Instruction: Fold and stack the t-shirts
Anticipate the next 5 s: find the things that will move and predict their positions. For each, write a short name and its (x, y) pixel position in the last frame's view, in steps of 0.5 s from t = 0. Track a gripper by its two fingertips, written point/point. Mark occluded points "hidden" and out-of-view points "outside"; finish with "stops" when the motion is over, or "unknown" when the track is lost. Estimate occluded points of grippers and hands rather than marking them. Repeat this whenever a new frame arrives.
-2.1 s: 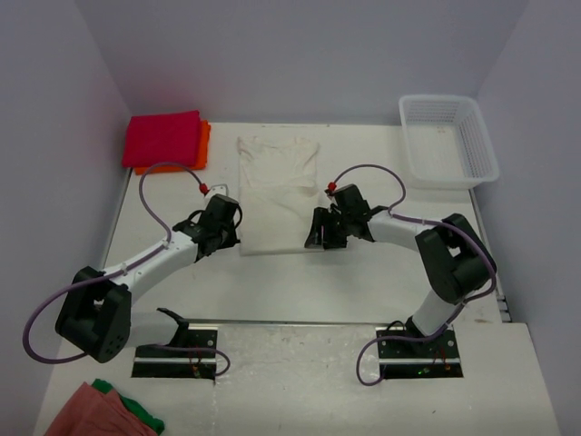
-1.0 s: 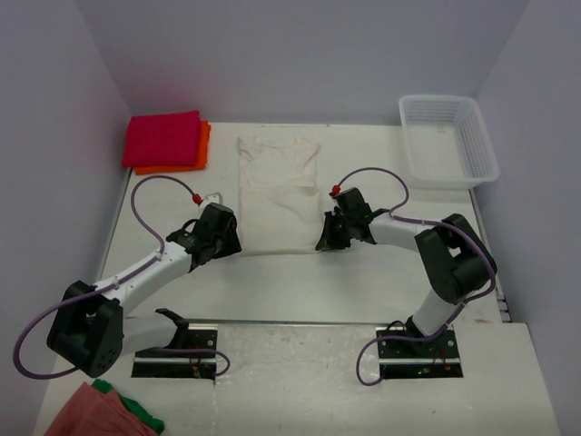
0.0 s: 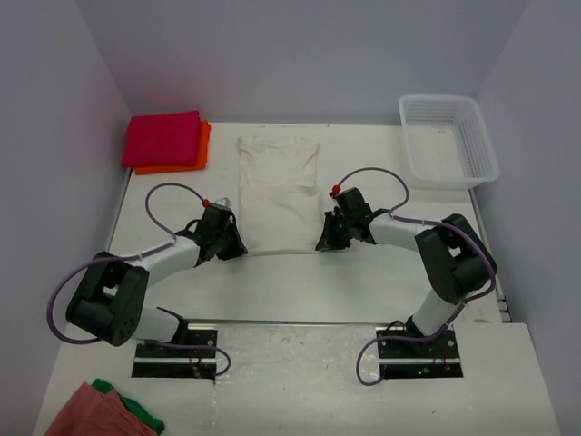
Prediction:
white t-shirt: (279, 196) (282, 203) (281, 223) (279, 240) (278, 230) (278, 215) (278, 205) (278, 194) stops
robot's left gripper: (244, 252)/(245, 251) (246, 257)/(246, 257) (248, 275)/(248, 275) (237, 288)/(237, 288) (235, 266)/(235, 266) (237, 199)/(237, 199) (238, 166)/(238, 166) (235, 161)/(244, 159) (246, 137)/(246, 137) (267, 171)/(267, 171) (260, 176)/(260, 176)
robot's right gripper: (318, 248)/(318, 248) (323, 254)/(323, 254) (325, 274)/(325, 274) (323, 293)/(323, 293) (322, 276)/(322, 276) (320, 201)/(320, 201) (315, 168)/(315, 168) (314, 168)/(335, 165) (319, 164)/(319, 164) (295, 184)/(295, 184) (305, 199)/(305, 199)

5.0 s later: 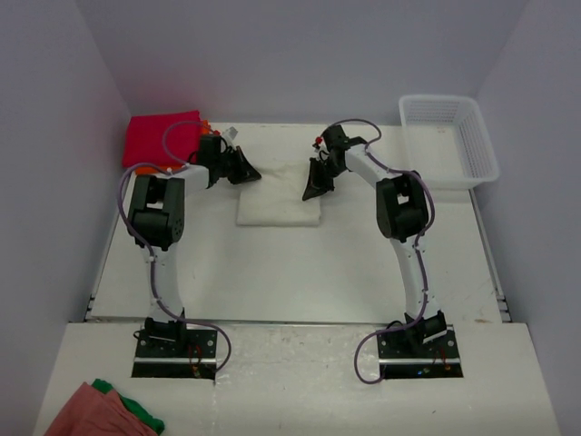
white t-shirt: (279, 195) (281, 198) (286, 211) (292, 225) (293, 227) (293, 227) (293, 227) (293, 227) (297, 226) (316, 222) (297, 207)
robot's left gripper: (260, 177)/(260, 177) (255, 179)/(255, 179) (259, 193)/(259, 193) (260, 199)/(260, 199) (241, 192)/(252, 191) (227, 214)/(244, 208) (238, 230)/(253, 223) (236, 230)/(252, 222) (252, 230)/(267, 223) (294, 223)/(294, 223) (274, 198)/(274, 198)
robot's right gripper: (304, 199)/(304, 199) (309, 201)/(309, 201) (317, 218)/(317, 218) (325, 237)/(325, 237) (324, 214)/(338, 214) (337, 226)/(352, 224) (335, 227)/(349, 224) (334, 227)/(348, 224) (334, 228)/(348, 225) stops

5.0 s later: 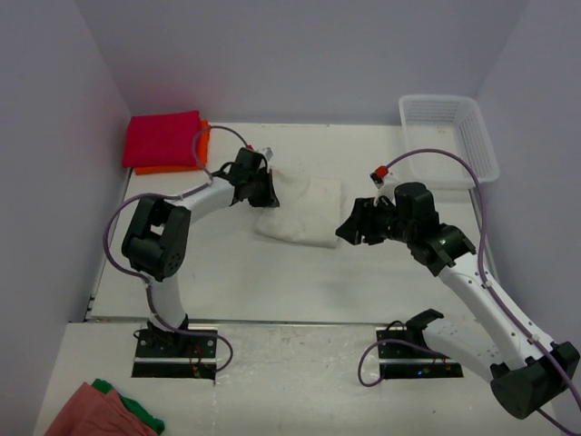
white t-shirt: (300, 210) (258, 173) (237, 141) (223, 125) (217, 118) (208, 108) (199, 107) (191, 107) (188, 111) (186, 115) (185, 121)
robot's left gripper: (277, 204)/(277, 204) (242, 159)/(242, 159) (222, 122)/(222, 122) (209, 108)/(209, 108) (204, 102)/(204, 102) (192, 94)/(192, 94) (184, 95)/(184, 95) (173, 95)/(173, 95) (169, 97)/(169, 97) (171, 99)/(171, 99) (170, 110)/(170, 110)
robot's right gripper: (337, 231)/(351, 228) (330, 244)/(344, 240) (324, 252)/(338, 248) (322, 256)/(336, 252) (321, 258)/(335, 254) (321, 261)/(335, 257) stops

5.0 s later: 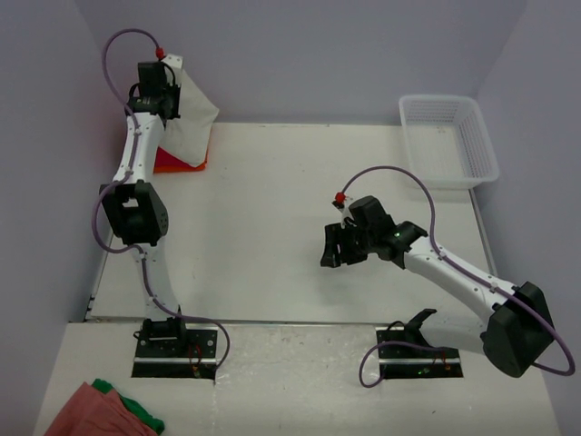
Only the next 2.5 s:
white t-shirt: (185, 120) (179, 128) (172, 135) (167, 136) (163, 137) (161, 137)
robot's left gripper: (170, 110)/(170, 110) (158, 117)/(158, 117) (155, 127)/(155, 127) (143, 132)/(143, 132) (105, 111)/(134, 101) (173, 63)/(208, 59)
robot's right gripper: (322, 263)/(336, 259) (320, 265)/(334, 261) (318, 264)/(333, 260) (317, 266)/(332, 262) (316, 274)/(330, 270) (325, 248)/(342, 244)

